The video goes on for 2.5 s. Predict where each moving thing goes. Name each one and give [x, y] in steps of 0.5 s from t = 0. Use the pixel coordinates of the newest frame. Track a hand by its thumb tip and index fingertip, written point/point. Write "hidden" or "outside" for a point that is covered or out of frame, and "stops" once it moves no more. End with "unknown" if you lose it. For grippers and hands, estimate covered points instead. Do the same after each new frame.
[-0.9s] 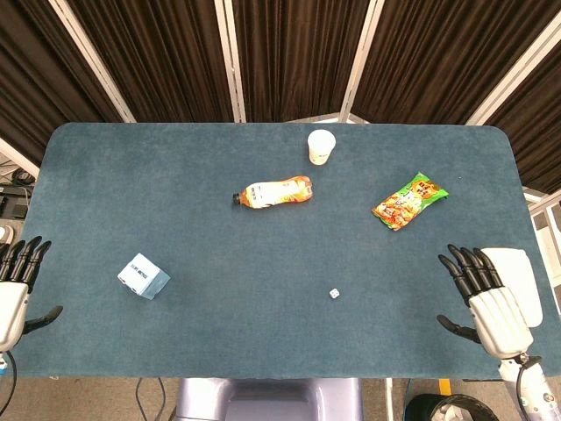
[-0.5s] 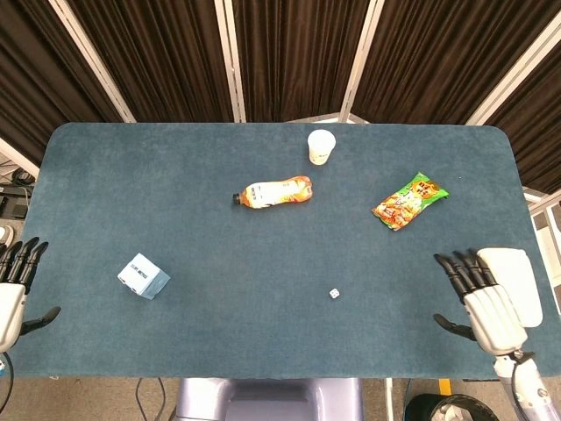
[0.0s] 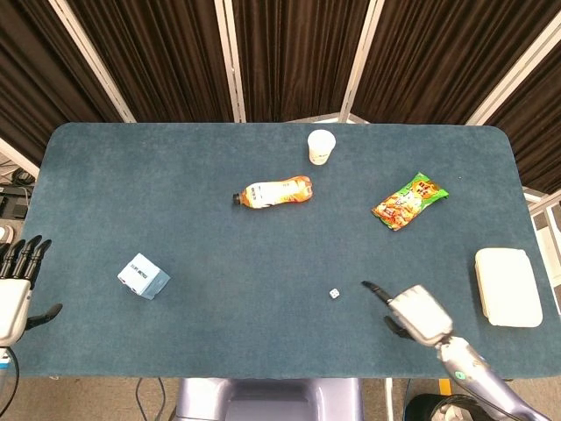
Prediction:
right robot hand: [385, 318]/[363, 282] [371, 319]/[347, 287] [361, 321]/[336, 292] [360, 320]/[335, 292] [363, 318]/[338, 290] [366, 313]/[343, 284]

